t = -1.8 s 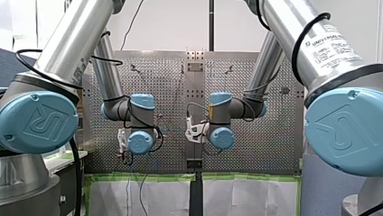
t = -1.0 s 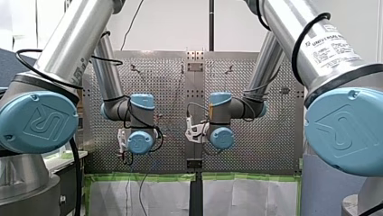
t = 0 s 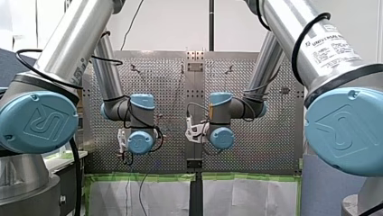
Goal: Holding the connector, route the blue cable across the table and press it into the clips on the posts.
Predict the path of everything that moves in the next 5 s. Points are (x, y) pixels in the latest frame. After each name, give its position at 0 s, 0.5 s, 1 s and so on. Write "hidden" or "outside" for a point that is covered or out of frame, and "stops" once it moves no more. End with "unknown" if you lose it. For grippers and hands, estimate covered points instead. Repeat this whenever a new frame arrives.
robot's right gripper: (205, 129) (205, 129) (205, 129) (205, 129) (205, 129) (205, 129) (205, 129) (205, 129) (205, 129) (205, 129) (205, 145)

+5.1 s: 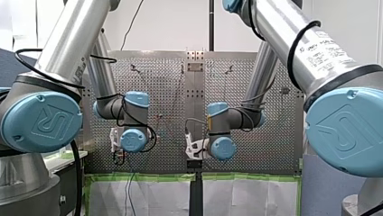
blue cable with connector: (136, 166) (139, 164) (137, 158) (134, 150) (132, 146) (130, 141) (126, 136) (125, 131) (123, 128) (121, 126) (118, 124)
robot's left gripper: (149, 132) (152, 128) (148, 115) (144, 100) (139, 95) (136, 91) (131, 85) (128, 79) (126, 74) (125, 69) (122, 68)
robot's right gripper: (205, 147) (204, 146) (195, 123) (189, 99) (187, 94) (181, 88) (174, 80) (171, 72) (171, 67) (168, 61) (164, 64)

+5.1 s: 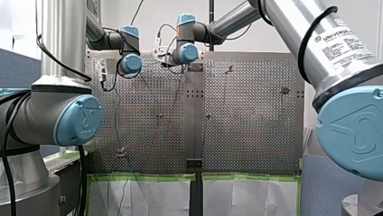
blue cable with connector: (117, 124) (116, 123) (116, 122) (118, 122) (118, 122) (121, 122) (121, 122) (125, 122) (126, 122) stops
robot's left gripper: (122, 68) (118, 71) (121, 70) (122, 73) (118, 75) (119, 78) (121, 79) (125, 70) (135, 56) (142, 62) (143, 62)
robot's right gripper: (164, 63) (165, 63) (167, 64) (169, 64) (171, 64) (171, 65) (170, 65) (171, 65) stops

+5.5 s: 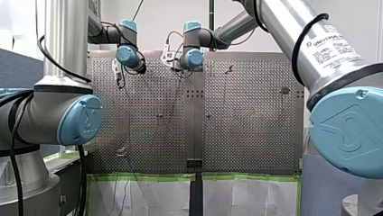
blue cable with connector: (130, 124) (131, 125) (133, 130) (131, 140) (124, 147) (120, 148) (120, 150) (117, 149) (117, 147) (117, 143) (117, 141)
robot's left gripper: (144, 67) (145, 68) (145, 72) (143, 83) (144, 105) (145, 109) (146, 117) (147, 118) (147, 116) (146, 119) (145, 114)
robot's right gripper: (174, 67) (173, 68) (171, 74) (170, 88) (174, 100) (172, 108) (174, 112) (177, 114) (180, 118) (184, 118) (188, 116)

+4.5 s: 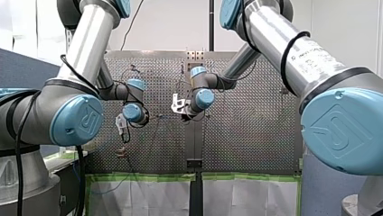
blue cable with connector: (117, 143) (117, 141) (117, 140) (117, 138) (117, 136) (118, 134) (118, 133) (118, 132) (117, 131) (117, 129) (118, 126)
robot's left gripper: (146, 119) (145, 114) (146, 116) (148, 115) (151, 107) (158, 108) (167, 114) (169, 112) (172, 117) (173, 119) (173, 114)
robot's right gripper: (184, 118) (188, 116) (189, 115) (191, 115) (191, 115) (192, 115) (193, 115) (194, 115) (195, 115) (195, 115) (195, 110)

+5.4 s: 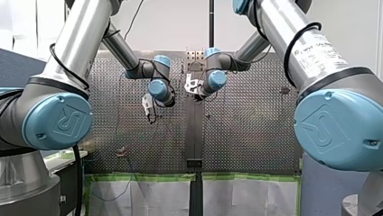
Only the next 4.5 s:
blue cable with connector: (118, 124) (120, 116) (123, 110) (125, 107) (126, 105) (128, 102) (130, 99) stops
robot's left gripper: (172, 102) (171, 88) (169, 74) (172, 67) (172, 73) (170, 68) (173, 73) (173, 78) (172, 75) (175, 79)
robot's right gripper: (196, 98) (198, 82) (199, 64) (198, 69) (200, 68) (204, 68) (209, 68) (213, 68) stops

